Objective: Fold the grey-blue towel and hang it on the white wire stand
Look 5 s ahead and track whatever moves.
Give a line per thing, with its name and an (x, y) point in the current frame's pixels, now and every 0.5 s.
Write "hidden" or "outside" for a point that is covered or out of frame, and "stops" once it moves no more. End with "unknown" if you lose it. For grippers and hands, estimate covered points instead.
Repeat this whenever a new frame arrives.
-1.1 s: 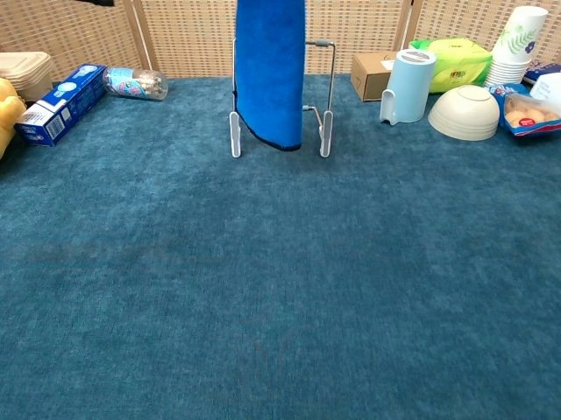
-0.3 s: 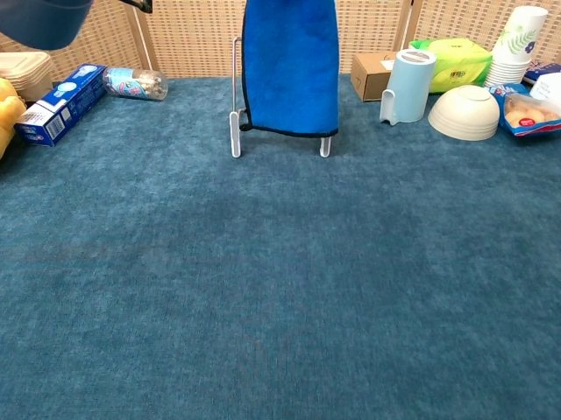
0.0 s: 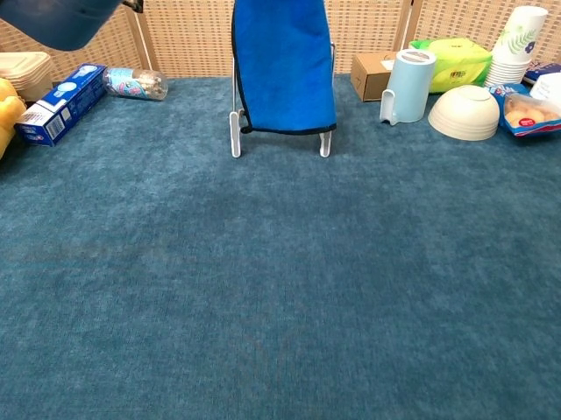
blue towel with black trim: (283, 64) (278, 70) (278, 70) (278, 78) (279, 86) stops

